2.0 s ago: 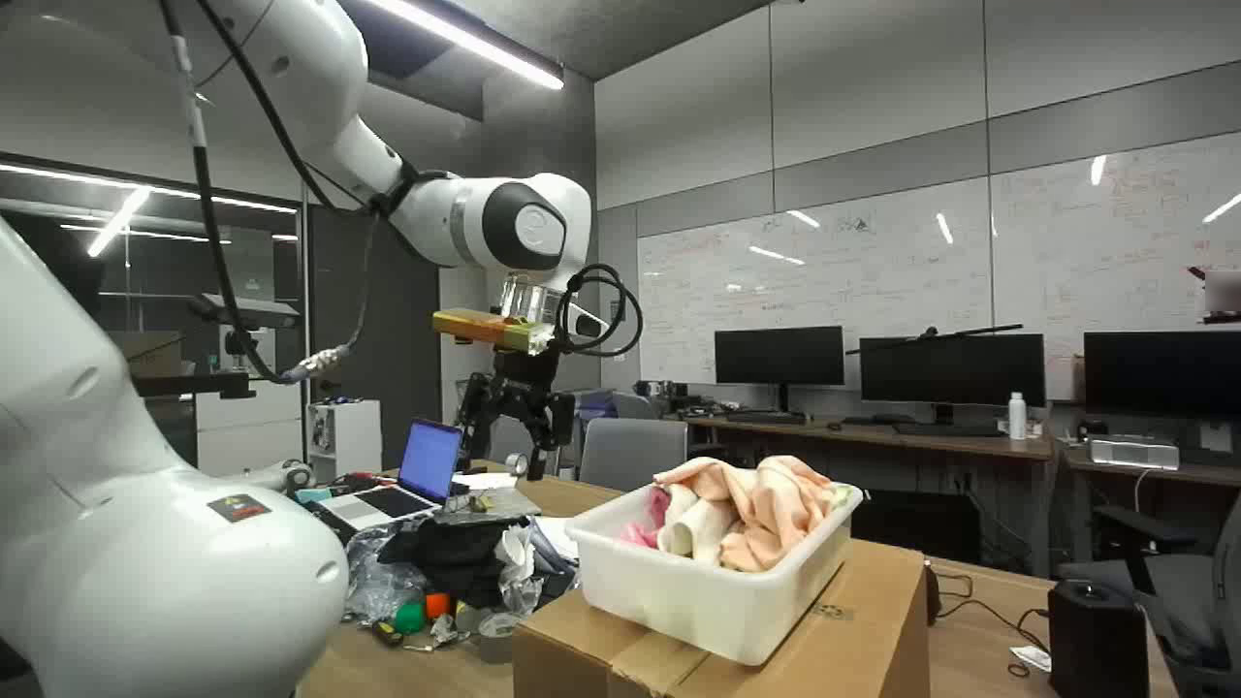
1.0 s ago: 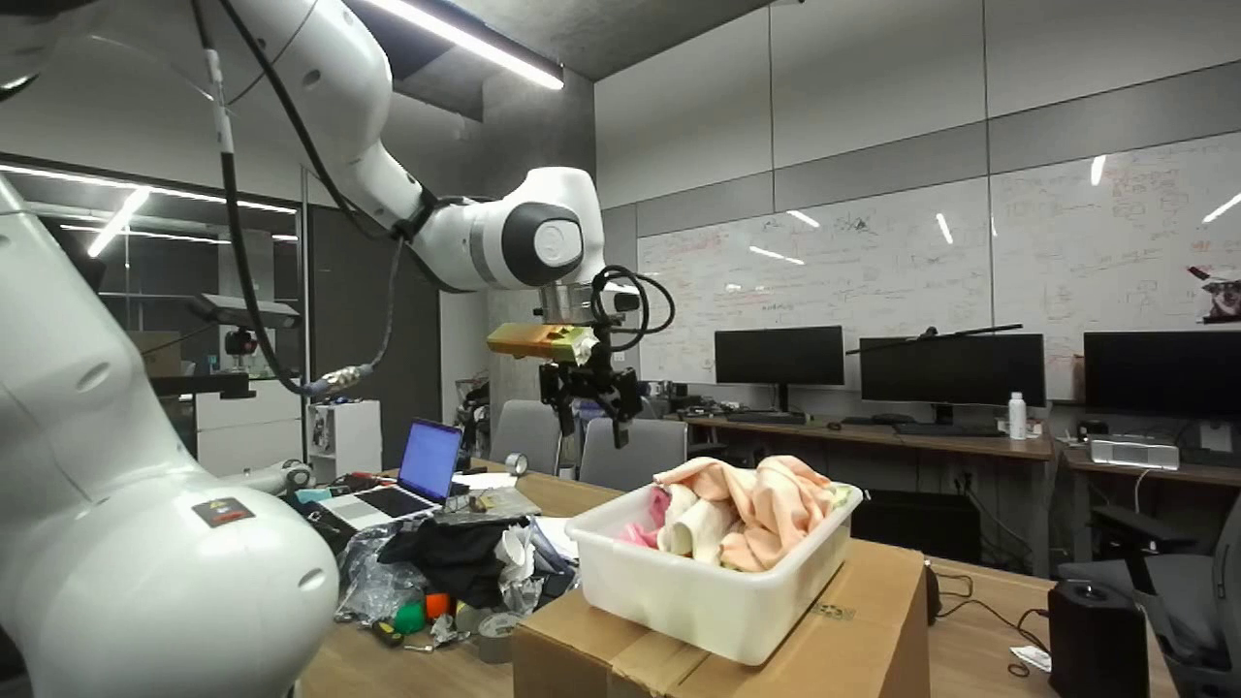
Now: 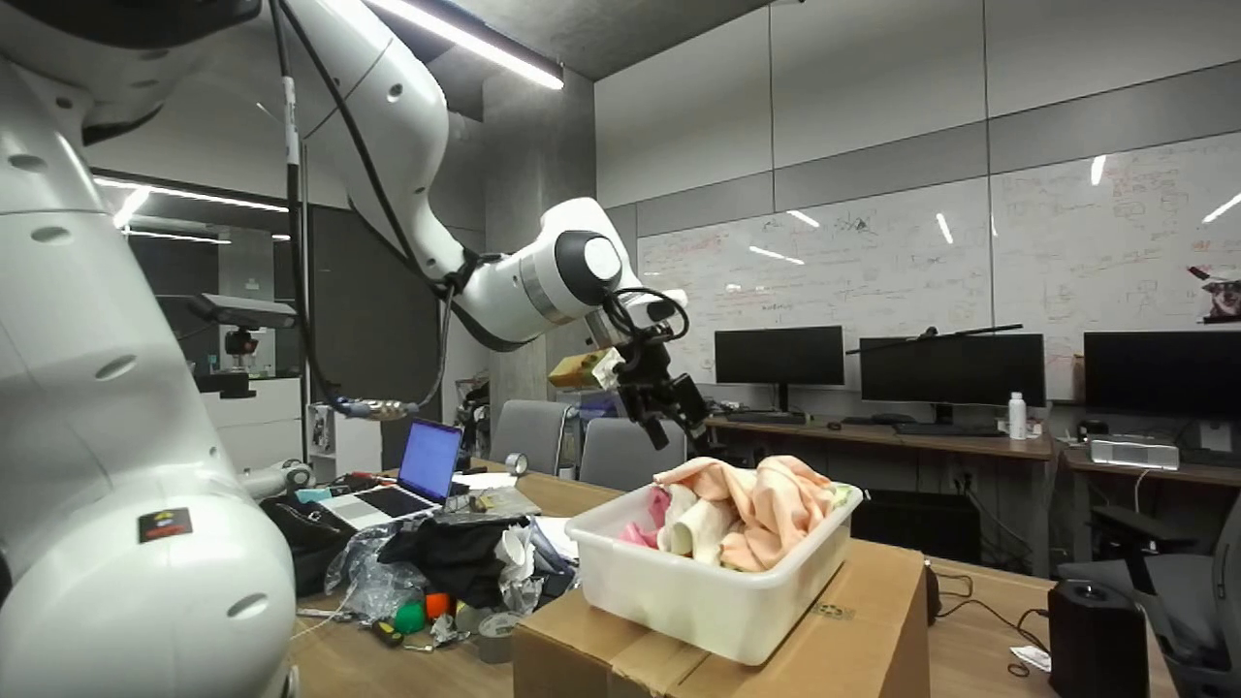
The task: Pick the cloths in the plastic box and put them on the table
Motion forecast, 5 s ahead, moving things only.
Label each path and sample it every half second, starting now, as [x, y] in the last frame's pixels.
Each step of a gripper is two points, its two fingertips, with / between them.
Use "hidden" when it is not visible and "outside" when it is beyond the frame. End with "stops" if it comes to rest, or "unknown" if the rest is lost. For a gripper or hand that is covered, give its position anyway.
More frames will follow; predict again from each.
peach cloth: [760, 510] [760, 510] [762, 511] [765, 511] [766, 512] [770, 504] [786, 472] [778, 431] [744, 409] [679, 432] [598, 442]
off-white cloth: [696, 525] [696, 525] [696, 525] [696, 525] [695, 524] [700, 510] [716, 459] [710, 387] [678, 346] [585, 376] [503, 401]
gripper: [703, 450]/[664, 447] [709, 470]/[672, 463] [726, 493]/[689, 482] [733, 497]/[697, 485] [720, 500]/[706, 495] [719, 480]/[715, 479] [750, 394]/[746, 393] [738, 299]/[734, 298] [707, 260]/[703, 259] [603, 290]/[600, 289] [516, 310]/[511, 309]

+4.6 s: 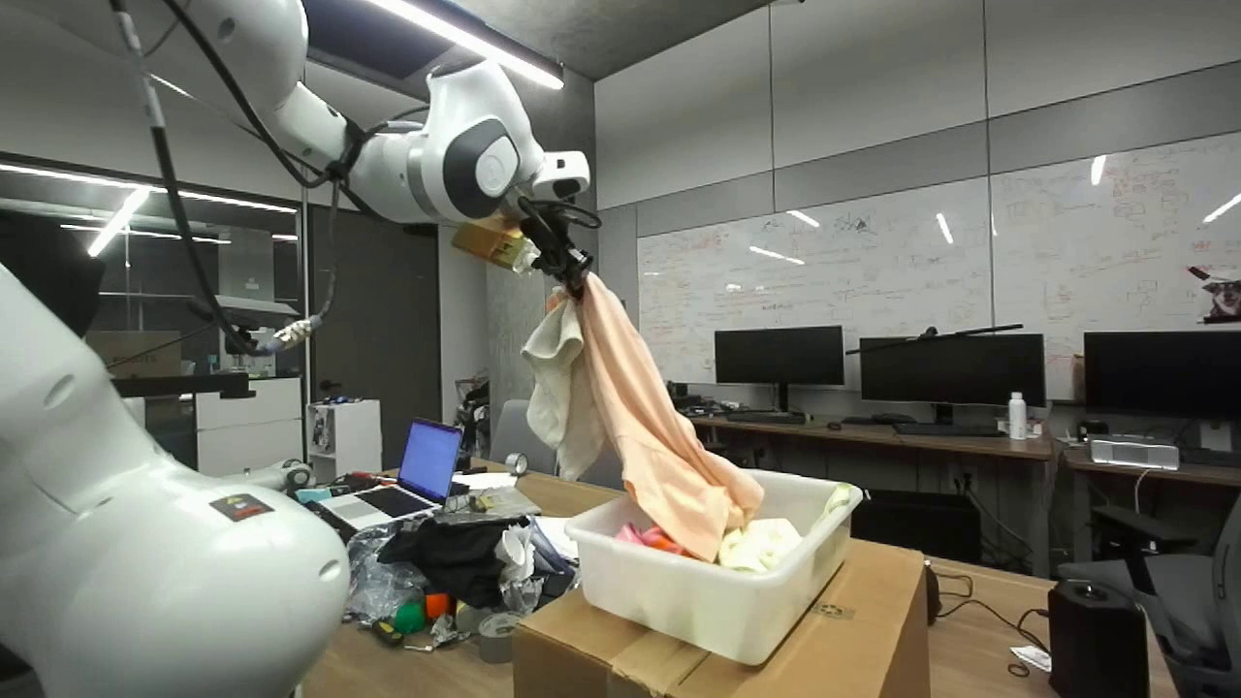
peach cloth: [665, 438] [581, 443] [498, 452] [420, 483] [485, 541] [468, 645] stops
off-white cloth: [564, 384] [487, 405] [418, 423] [393, 426] [421, 508] [397, 670] [396, 681] stops
gripper: [582, 295]/[578, 294] [499, 317]/[495, 315] [436, 336]/[431, 334] [413, 341]/[408, 339] [434, 353]/[417, 346] [505, 362]/[462, 349] [595, 412]/[547, 399] [653, 453]/[612, 433] [660, 474]/[627, 453] [654, 487]/[626, 465] [659, 508]/[633, 484]

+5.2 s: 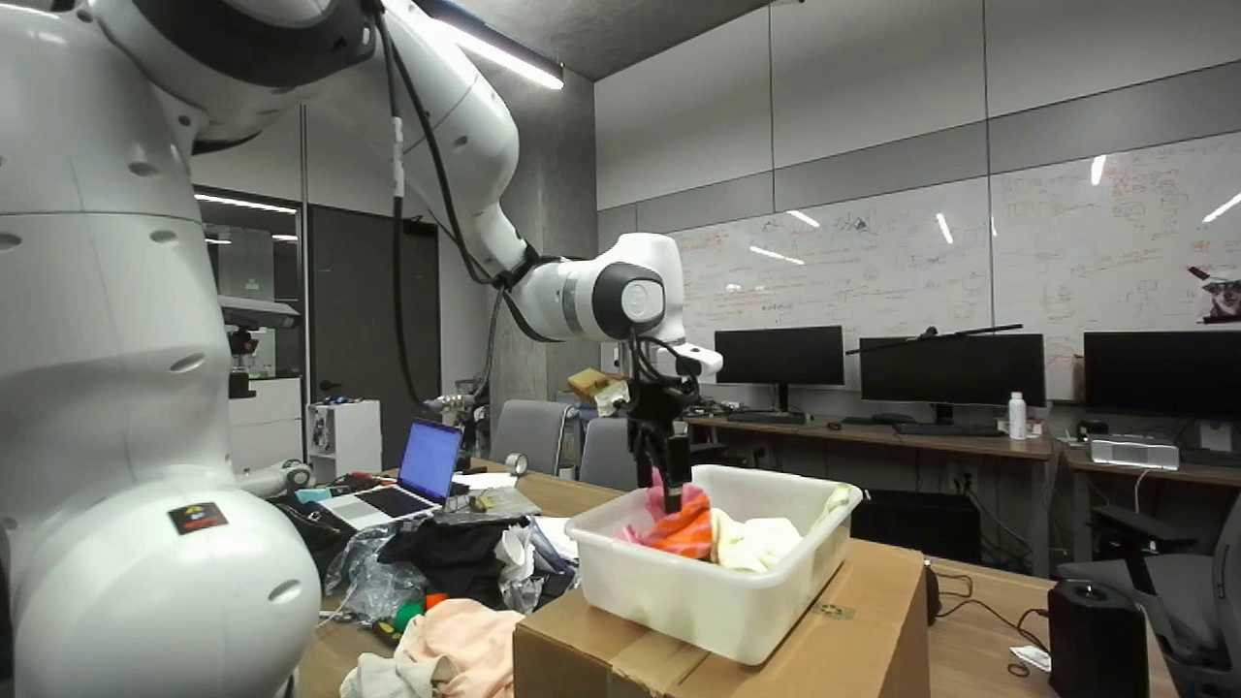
pink and orange cloth: [671, 527] [673, 531] [674, 533] [676, 524] [689, 475] [678, 427] [651, 379] [550, 410] [473, 454] [447, 654] [446, 671]
gripper: [673, 511]/[646, 488] [691, 523]/[661, 502] [687, 531]/[668, 517] [687, 517]/[683, 514] [708, 449]/[704, 446] [698, 339]/[694, 336] [652, 306]/[648, 304] [545, 352]/[541, 349] [482, 382]/[474, 378] [487, 411]/[448, 397] [599, 412]/[550, 398]

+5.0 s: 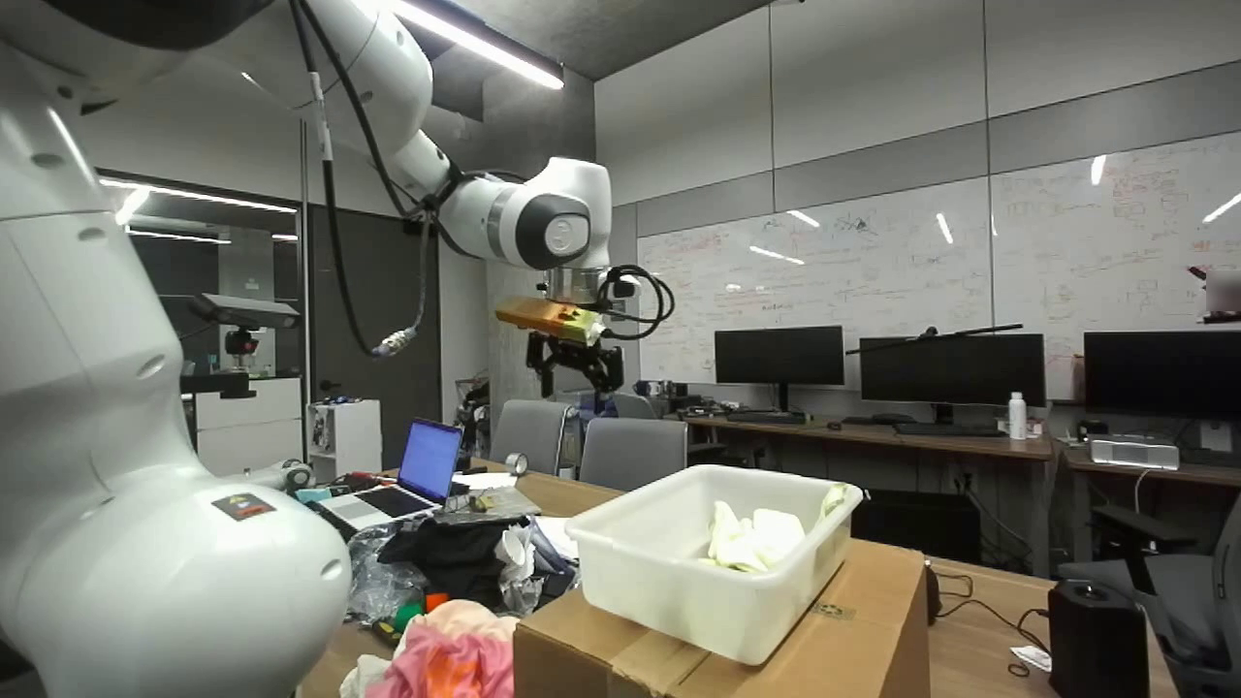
pale green cloth: [760, 537] [760, 537] [760, 537] [760, 537] [760, 537] [760, 538] [760, 539] [760, 539] [748, 503] [731, 450] [713, 411]
gripper: [599, 412]/[550, 398] [711, 426]/[661, 418] [767, 457]/[714, 463] [767, 472]/[712, 477] [767, 511]/[711, 505] [768, 550]/[711, 536] [762, 557]/[721, 546] [744, 547]/[737, 545] [737, 517]/[735, 516] [729, 389]/[726, 388] [697, 308]/[695, 307]

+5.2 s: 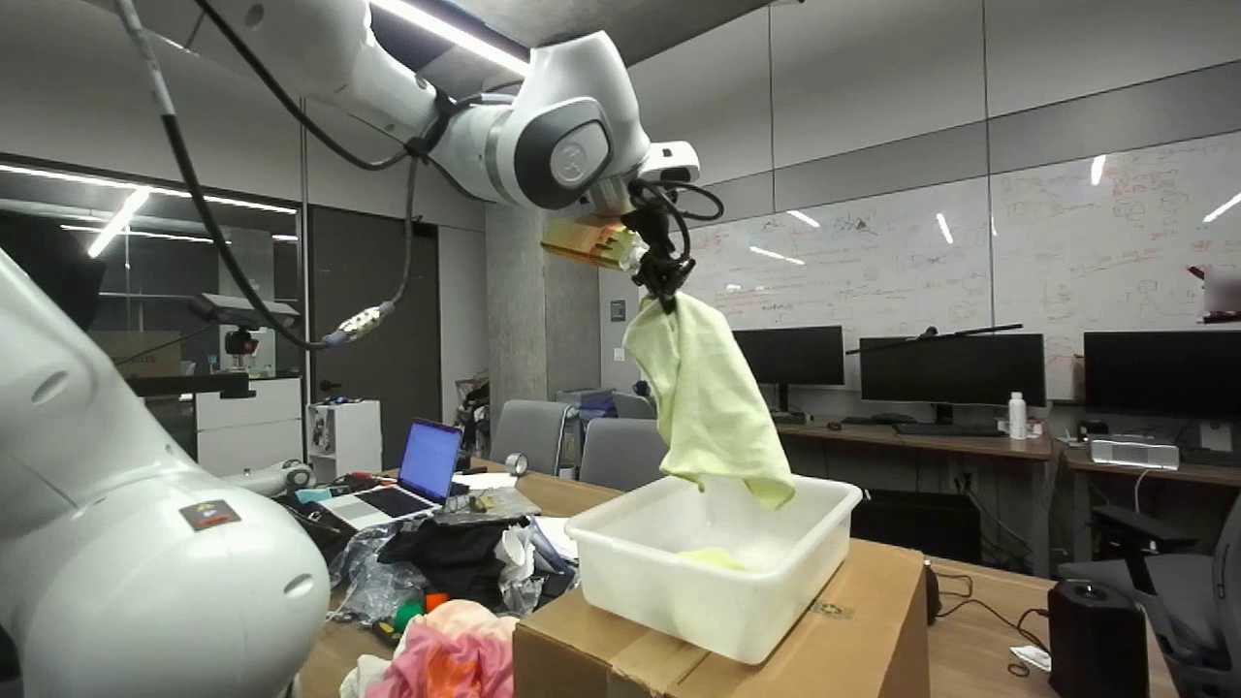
pale green cloth: [706, 397] [579, 440] [499, 459] [467, 444] [501, 512] [493, 624] stops
gripper: [672, 309]/[670, 309] [552, 359]/[550, 359] [476, 380]/[475, 380] [470, 368]/[468, 367] [511, 353]/[499, 351] [565, 355]/[524, 353] [617, 369]/[567, 366] [648, 419]/[600, 412] [674, 466]/[628, 453] [688, 518]/[646, 499] [704, 569]/[664, 544]

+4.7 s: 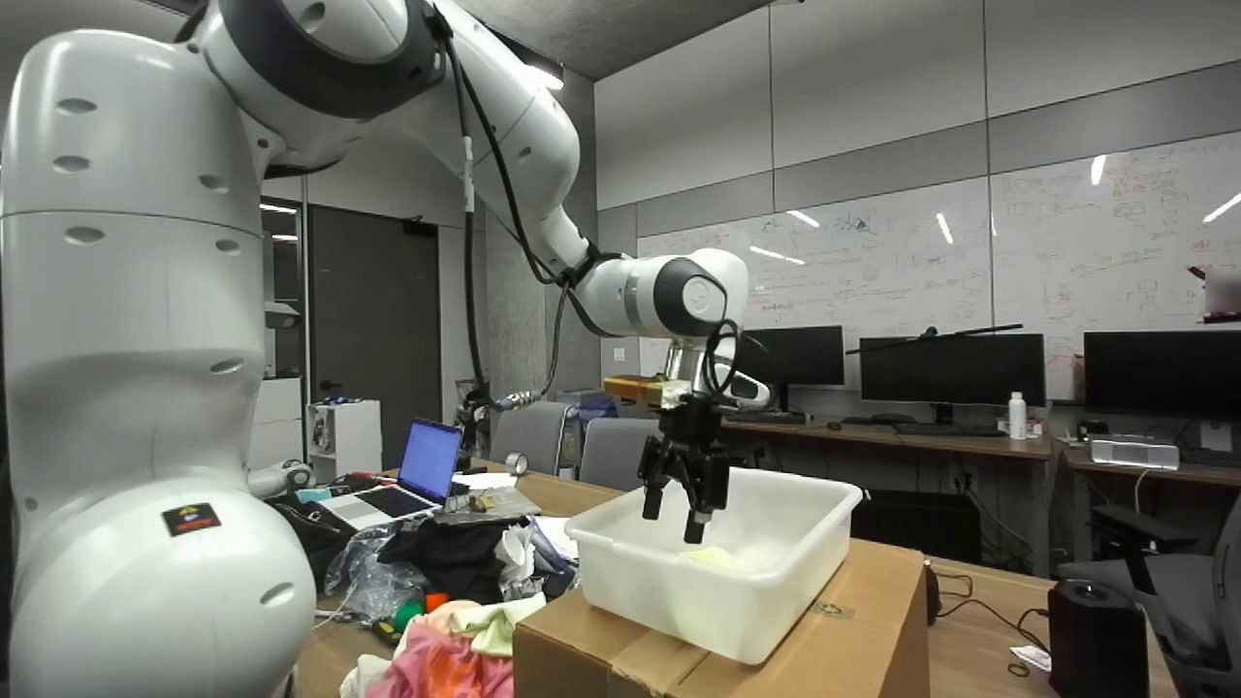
yellow cloth: [716, 572] [716, 572] [716, 572] [716, 572] [716, 572] [718, 573] [721, 576] [716, 572] [692, 525] [668, 438] [642, 364]
gripper: [694, 544]/[653, 522] [714, 583]/[675, 555] [722, 598]/[686, 564] [728, 611]/[692, 575] [731, 613]/[694, 576] [731, 615]/[695, 579] [721, 614]/[705, 598] [705, 601]/[702, 598] [696, 543]/[693, 541] [687, 432]/[684, 431] [658, 372]/[654, 371]

